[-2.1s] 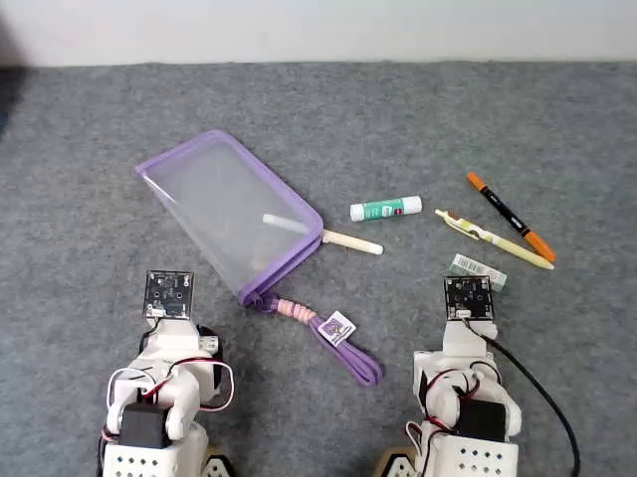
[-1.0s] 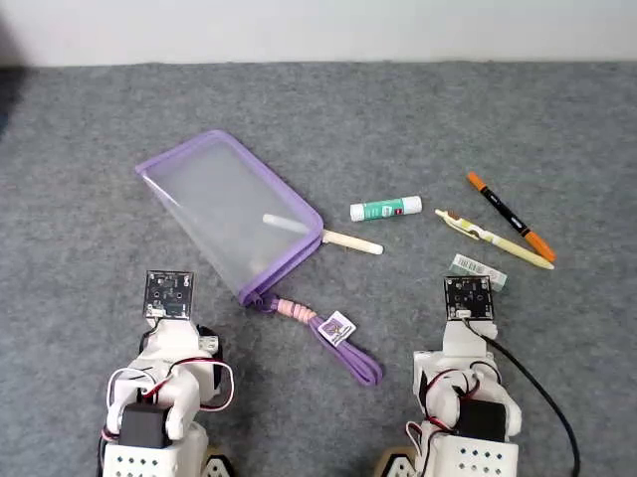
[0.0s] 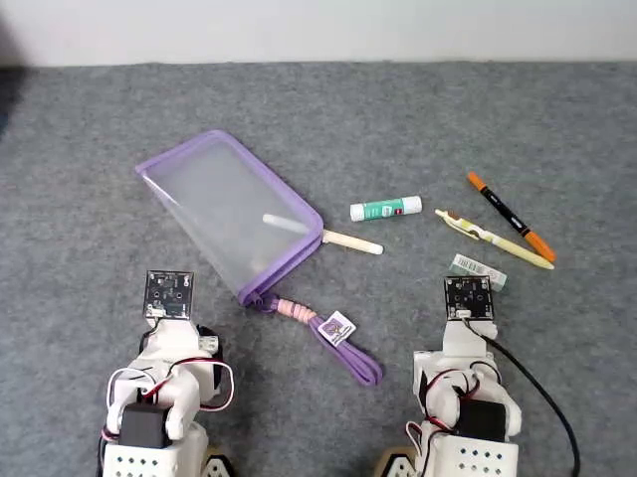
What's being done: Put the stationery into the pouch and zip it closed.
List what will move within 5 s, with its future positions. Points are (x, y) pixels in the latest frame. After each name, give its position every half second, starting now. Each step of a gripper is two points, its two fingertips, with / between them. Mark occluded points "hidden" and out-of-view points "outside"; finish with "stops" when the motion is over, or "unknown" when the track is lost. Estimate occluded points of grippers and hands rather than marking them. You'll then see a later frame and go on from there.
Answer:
right gripper: (442, 354)/(450, 352) (442, 347)/(450, 345) (425, 333)/(434, 330) (391, 315)/(404, 307) (356, 304)/(373, 291) (321, 310)/(342, 294) (287, 316)/(311, 297) (279, 317)/(300, 301) (279, 318)/(295, 305) (279, 318)/(290, 309) (276, 316)/(286, 308)

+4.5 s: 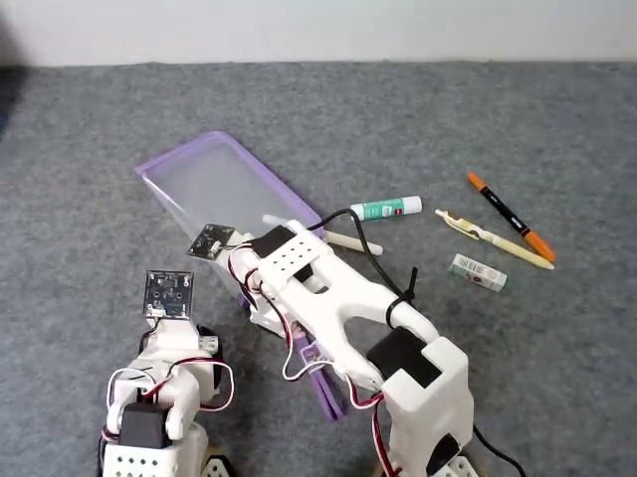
translucent purple zipper pouch: (233, 213) (233, 215) (232, 217) (234, 219) (235, 213) (227, 201) (220, 204) (218, 210) (219, 212) (214, 212) (208, 209)
left gripper: (189, 330)/(197, 330) (189, 330)/(197, 330) (189, 330)/(197, 330) (189, 330)/(197, 330) (180, 319)/(188, 318) (167, 291)/(179, 288) (177, 275)/(199, 274) (188, 275)/(213, 277) (195, 279)/(220, 282) (199, 280)/(223, 284) (168, 289)/(188, 292)
right gripper: (279, 318)/(290, 309) (276, 316)/(286, 308) (273, 315)/(283, 307) (273, 312)/(283, 304) (277, 299)/(287, 291) (265, 274)/(275, 266) (248, 274)/(258, 267) (245, 282)/(255, 274) (244, 283)/(254, 275) (238, 293)/(253, 282) (229, 306)/(254, 289)

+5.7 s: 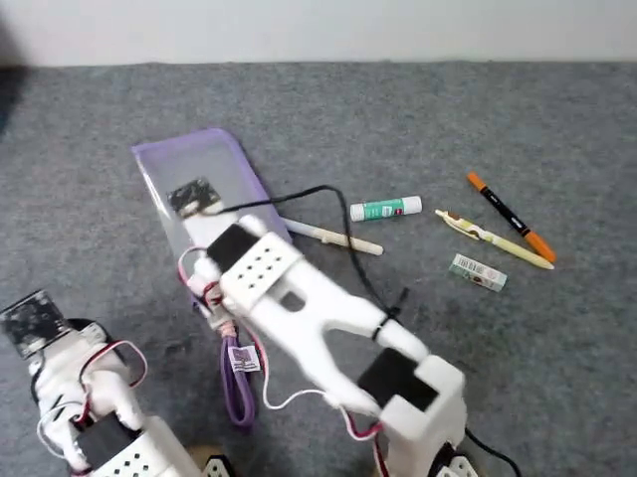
left gripper: (66, 322)/(74, 320) (66, 323)/(75, 321) (91, 310)/(106, 307) (117, 298)/(137, 292) (155, 288)/(188, 287) (169, 293)/(210, 294) (175, 292)/(214, 294) (181, 287)/(217, 292) (181, 283)/(210, 287) (181, 277)/(194, 279) (169, 275)/(179, 276)
right gripper: (219, 310)/(249, 292) (211, 319)/(239, 304) (218, 311)/(238, 300) (226, 303)/(238, 295) (233, 299)/(243, 292) (233, 294)/(243, 288) (234, 294)/(244, 287) (235, 296)/(245, 289) (232, 299)/(242, 292) (233, 297)/(243, 290) (252, 278)/(262, 271)

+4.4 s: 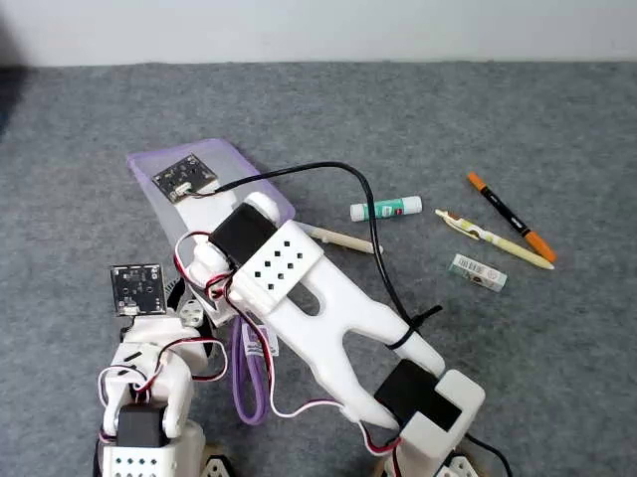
translucent purple zipper pouch: (208, 210) (212, 211) (216, 212) (210, 226) (204, 240) (199, 251) (197, 257) stops
cream pen with pale blue cap: (322, 234) hidden hidden hidden (322, 234) (322, 234) (322, 234) hidden hidden (321, 246) (336, 225)
left gripper: (182, 277)/(196, 279) (171, 275)/(181, 276) (159, 273)/(166, 273) (146, 275)/(153, 275) (134, 277)/(141, 277) (126, 285)/(133, 284) (125, 293)/(132, 292) (126, 298)/(132, 297) (127, 302)/(134, 300) (126, 302)/(133, 300) (123, 296)/(130, 294)
right gripper: (231, 299)/(241, 292) (249, 281)/(259, 274) (268, 262)/(278, 255) (295, 254)/(305, 247) (322, 245)/(333, 238) (362, 246)/(394, 232) (352, 238)/(384, 222) (316, 236)/(345, 217) (292, 236)/(317, 214) (296, 228)/(303, 221) (309, 201)/(317, 194)

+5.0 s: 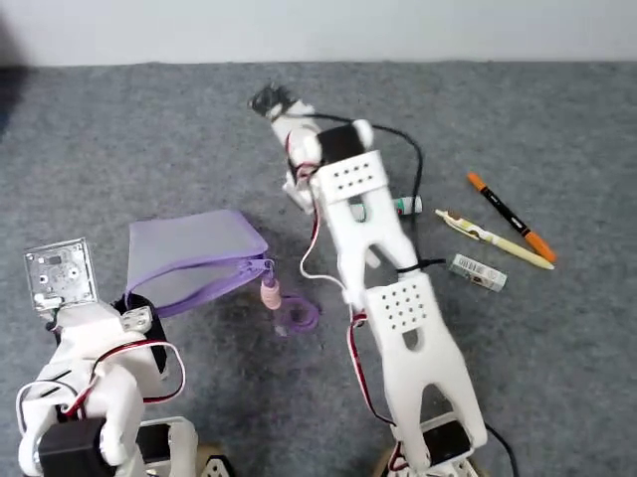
translucent purple zipper pouch: (193, 259) (192, 255) (190, 251) (189, 246) (195, 240) (209, 236) (216, 235) stops
cream pen with pale blue cap: (336, 225) (327, 230) (318, 235) (323, 256) (313, 248) (272, 193) (228, 156) (216, 157) (219, 165) (219, 173) (233, 190)
left gripper: (123, 296)/(130, 294) (121, 288)/(128, 286) (118, 280)/(125, 278) (120, 275)/(127, 273) (131, 269)/(138, 267) (149, 263)/(156, 261) (158, 255)/(165, 253) (160, 246)/(167, 244) stops
right gripper: (309, 201)/(317, 194) (305, 194)/(318, 189) (301, 187)/(320, 184) (306, 209)/(327, 205) (300, 203)/(322, 201) (262, 155)/(286, 153) (214, 126)/(236, 120) (196, 133)/(217, 126) (198, 144)/(219, 134) (195, 155)/(215, 144) (213, 174)/(234, 161)

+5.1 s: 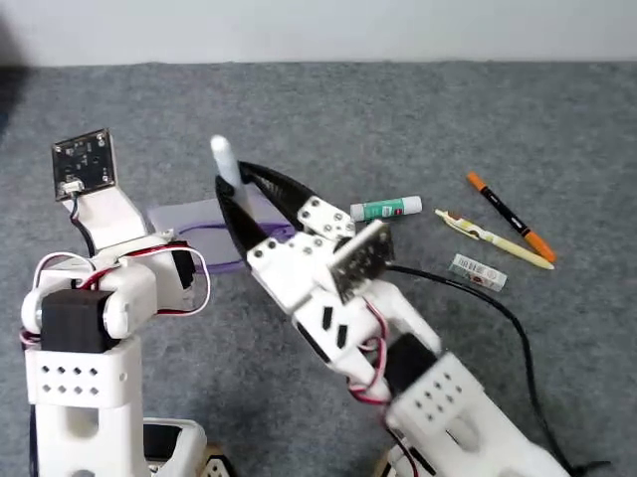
translucent purple zipper pouch: (219, 234) (219, 234) (220, 231) (221, 229) (221, 228) (221, 228) (221, 228) (221, 228) (221, 228) (221, 228) (225, 218)
cream pen with pale blue cap: (238, 195) (272, 234) (264, 237) (245, 237) (209, 232) (195, 230) (195, 230) (195, 230) (195, 230) (195, 230) (200, 218)
eraser in barcode sleeve: (478, 272) (478, 272) (478, 272) (478, 272) hidden hidden hidden hidden (478, 272) (484, 272) (420, 284)
left gripper: (160, 246)/(167, 244) (160, 246)/(167, 244) (160, 246)/(167, 244) (160, 246)/(167, 244) (160, 246)/(167, 244) (160, 246)/(167, 244) (160, 246)/(167, 244) (160, 246)/(167, 244) (160, 246)/(167, 244) (160, 246)/(167, 244) (170, 237)/(177, 236)
right gripper: (219, 179)/(241, 166) (263, 232)/(293, 218) (268, 250)/(301, 227) (302, 260)/(336, 236) (379, 260)/(413, 246) (419, 264)/(451, 250) (436, 270)/(464, 252) (453, 277)/(477, 253) (462, 278)/(475, 260) (467, 275)/(481, 258) (406, 277)/(426, 268)

